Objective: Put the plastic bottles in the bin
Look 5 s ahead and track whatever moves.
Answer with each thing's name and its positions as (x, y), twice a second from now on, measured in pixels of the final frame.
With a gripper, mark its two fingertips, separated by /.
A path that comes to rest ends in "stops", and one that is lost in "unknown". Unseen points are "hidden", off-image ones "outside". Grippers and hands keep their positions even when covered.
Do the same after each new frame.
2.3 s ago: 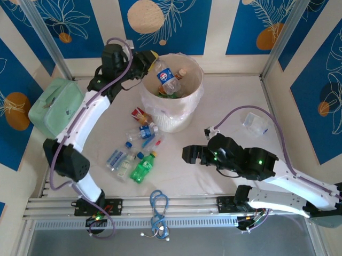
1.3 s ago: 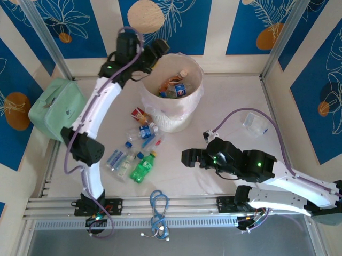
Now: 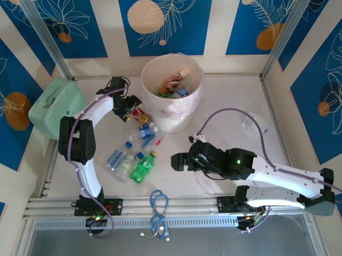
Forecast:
amber bottle with red label: (143, 118) (142, 118) (142, 119) (138, 116) (129, 109) (130, 91) (151, 58) (155, 70) (159, 82) (162, 92) (162, 92)
robot's left gripper: (131, 117)/(140, 107) (133, 121)/(143, 112) (134, 121)/(142, 113) (132, 118)/(139, 112) (117, 108)/(123, 101) (110, 90)/(116, 82) (141, 55)/(147, 48) (151, 72)/(162, 63) (113, 94)/(129, 85) (99, 152)/(117, 145) (103, 155)/(121, 150)
robot's right gripper: (175, 159)/(194, 157) (175, 159)/(194, 157) (175, 158)/(194, 156) (174, 159)/(193, 156) (167, 149)/(186, 147) (162, 139)/(181, 137) (172, 145)/(190, 145) (173, 149)/(192, 149) (171, 151)/(190, 150) (168, 150)/(187, 149) (168, 149)/(187, 149)

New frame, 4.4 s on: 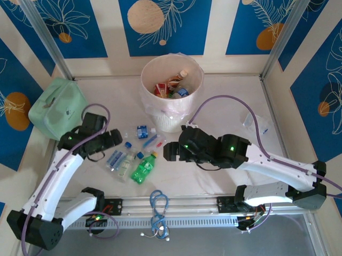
blue-capped water bottle with pale blue label: (118, 157) (118, 157) (118, 157) (116, 159) (114, 159) (113, 148) (118, 138) (145, 135) (166, 133) stops
green bottle with yellow cap: (143, 169) (143, 169) (143, 169) (143, 169) (145, 169) (149, 171) (152, 173) stops
robot's left gripper: (99, 145)/(117, 138) (102, 155)/(120, 150) (105, 157)/(124, 152) (107, 162)/(126, 155) (107, 166)/(122, 159) (108, 163)/(119, 158) (114, 135)/(124, 131) (150, 130)/(158, 134) (160, 135)/(167, 143) stops
robot's right gripper: (168, 150)/(187, 149) (167, 149)/(187, 148) (168, 148)/(188, 148) (168, 148)/(188, 148) (167, 148)/(188, 148) (168, 147)/(188, 148) (173, 136)/(190, 139) (181, 115)/(194, 121) (178, 114)/(188, 118) (177, 114)/(186, 118) (175, 113)/(183, 116)

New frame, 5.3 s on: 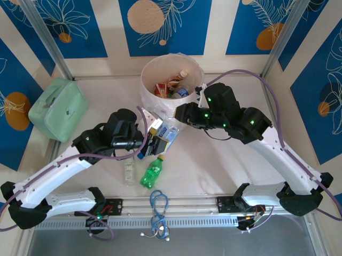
blue-capped water bottle with pale blue label: (167, 133) (168, 127) (173, 97) (172, 84) (170, 79) (173, 82) (175, 84) stops
white-capped bottle with blue label: hidden (138, 132) (138, 132) (138, 132) (138, 132) (138, 132) (138, 132) (138, 132) (135, 134) (131, 136) (131, 136)
robot's left gripper: (161, 136)/(168, 143) (149, 127)/(166, 139) (103, 130)/(126, 128) (107, 142)/(126, 135) (110, 133)/(130, 129) (114, 128)/(133, 127) (120, 125)/(138, 126) (121, 130)/(136, 129) (114, 134)/(127, 131) (108, 141)/(122, 137) (112, 138)/(129, 133)
robot's right gripper: (176, 114)/(182, 116) (178, 112)/(183, 113) (189, 80)/(193, 83) (194, 57)/(197, 61) (179, 46)/(187, 56) (177, 64)/(187, 73) (190, 97)/(201, 103) (198, 111)/(209, 117) (200, 114)/(211, 120) (202, 116)/(213, 122) (203, 119)/(215, 126)

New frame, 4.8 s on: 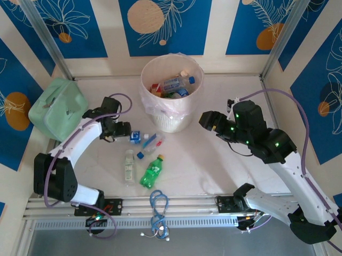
white-capped bottle with blue label: (131, 137) (131, 135) (132, 136) (132, 136) (132, 134) (130, 122) (134, 110) (143, 108) (149, 105) (151, 101) (159, 84)
robot's left gripper: (110, 135)/(127, 133) (115, 144)/(128, 131) (120, 143)/(128, 127) (122, 145)/(129, 131) (123, 141)/(128, 131) (118, 121)/(125, 110) (125, 108)/(129, 98) (142, 103)/(146, 95) (148, 100)/(150, 91) (146, 102)/(151, 88) (104, 102)/(121, 91)
robot's right gripper: (202, 119)/(213, 126) (203, 122)/(216, 129) (202, 124)/(215, 132) (204, 124)/(217, 132) (207, 125)/(218, 132) (191, 129)/(202, 132) (165, 124)/(175, 125) (154, 119)/(164, 120) (156, 118)/(163, 119) (157, 118)/(160, 119) (165, 97)/(169, 98)

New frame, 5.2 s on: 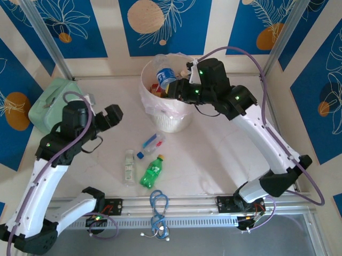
white-capped bottle with blue label: (165, 74) (165, 75) (168, 85) hidden (170, 86) stops
clear bottle with green cap: (129, 167) (129, 167) (129, 167) (129, 167) (129, 167) (128, 169) (140, 148) (151, 132) (160, 130) (161, 131) (168, 110)
robot's left gripper: (101, 119)/(118, 109) (111, 150)/(125, 143) (113, 162)/(129, 155) (117, 166)/(133, 160) (119, 172)/(136, 166) (121, 175)/(135, 171) (125, 159)/(136, 156) (149, 129)/(158, 129) (157, 131)/(164, 133) (158, 132)/(164, 134) (136, 121)/(153, 124)
robot's right gripper: (169, 90)/(173, 91) (167, 84)/(172, 85) (161, 83)/(172, 87) (160, 92)/(173, 94) (179, 108)/(192, 111) (184, 106)/(197, 110) (185, 108)/(196, 112) (168, 110)/(179, 113) (160, 110)/(170, 111) (159, 110)/(165, 111) (170, 92)/(176, 94)

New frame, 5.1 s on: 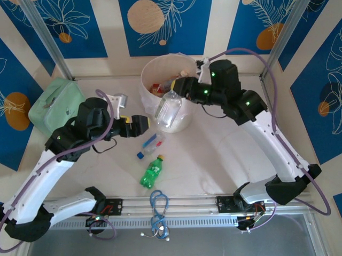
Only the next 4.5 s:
clear bottle with green cap: (169, 107) (182, 85) (174, 78) (169, 83) (163, 85) stops
green bottle with yellow cap: (152, 173) (152, 173) (152, 173) (152, 173) (152, 173) (152, 173) (152, 173) (152, 171) (153, 167) (158, 155)
robot's left gripper: (129, 119)/(148, 120) (119, 128)/(138, 126) (122, 140)/(139, 137) (125, 144)/(141, 140) (127, 148)/(143, 145) (135, 160)/(153, 160) (141, 168)/(158, 173) (143, 171)/(159, 176) (146, 171)/(157, 175) (155, 150)/(165, 154)
robot's right gripper: (173, 86)/(179, 89) (192, 64)/(197, 68) (182, 59)/(187, 64) (173, 61)/(182, 69) (174, 70)/(185, 77) (189, 102)/(201, 108) (194, 118)/(206, 125) (195, 122)/(207, 129) (196, 122)/(208, 129) (193, 124)/(203, 131)

